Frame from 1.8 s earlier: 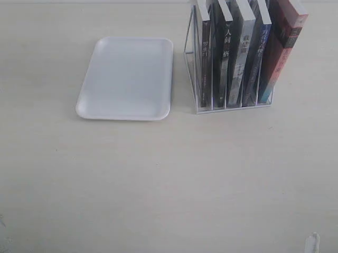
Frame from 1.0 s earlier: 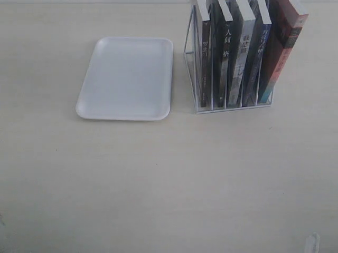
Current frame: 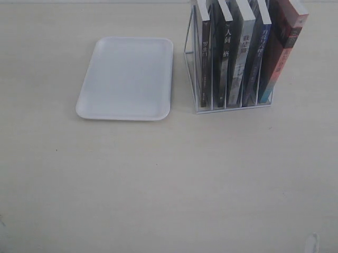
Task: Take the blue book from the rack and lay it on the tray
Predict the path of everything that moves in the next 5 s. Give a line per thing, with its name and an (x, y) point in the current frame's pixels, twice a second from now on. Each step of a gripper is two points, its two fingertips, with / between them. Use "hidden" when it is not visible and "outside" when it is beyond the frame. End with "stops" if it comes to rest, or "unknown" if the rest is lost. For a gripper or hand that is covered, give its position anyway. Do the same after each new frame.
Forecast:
red and teal book: (275, 45) (275, 45) (275, 45) (275, 45) (275, 45) (275, 45) (275, 39) (276, 30) (277, 21) stops

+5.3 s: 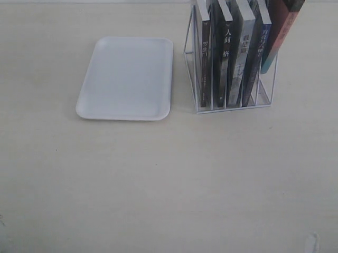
red and teal book: (275, 22) (274, 28) (274, 36) (275, 44) stops

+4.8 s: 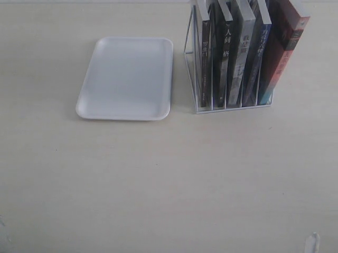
grey book: (238, 49) (240, 45) (242, 39) (244, 35) (244, 35) (244, 35) (242, 39) (240, 44) (239, 46) stops

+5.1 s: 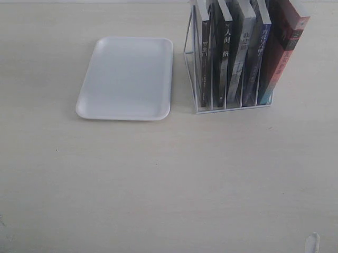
blue book with crescent moon: (253, 51) (256, 49) (256, 23) (255, 8) (255, 8) (257, 2) hidden hidden hidden hidden (119, 35)

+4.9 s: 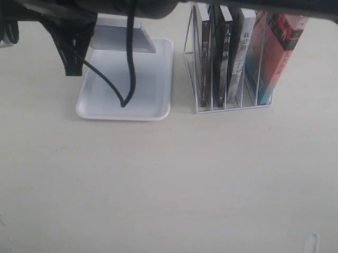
blue book with crescent moon: (119, 35) (118, 37) (132, 43) (132, 62) (125, 77) stops
black robot gripper: (94, 25)/(94, 16) (100, 31)/(100, 20) (115, 40)/(115, 30) (117, 62)/(117, 51) outside outside outside outside outside outside outside

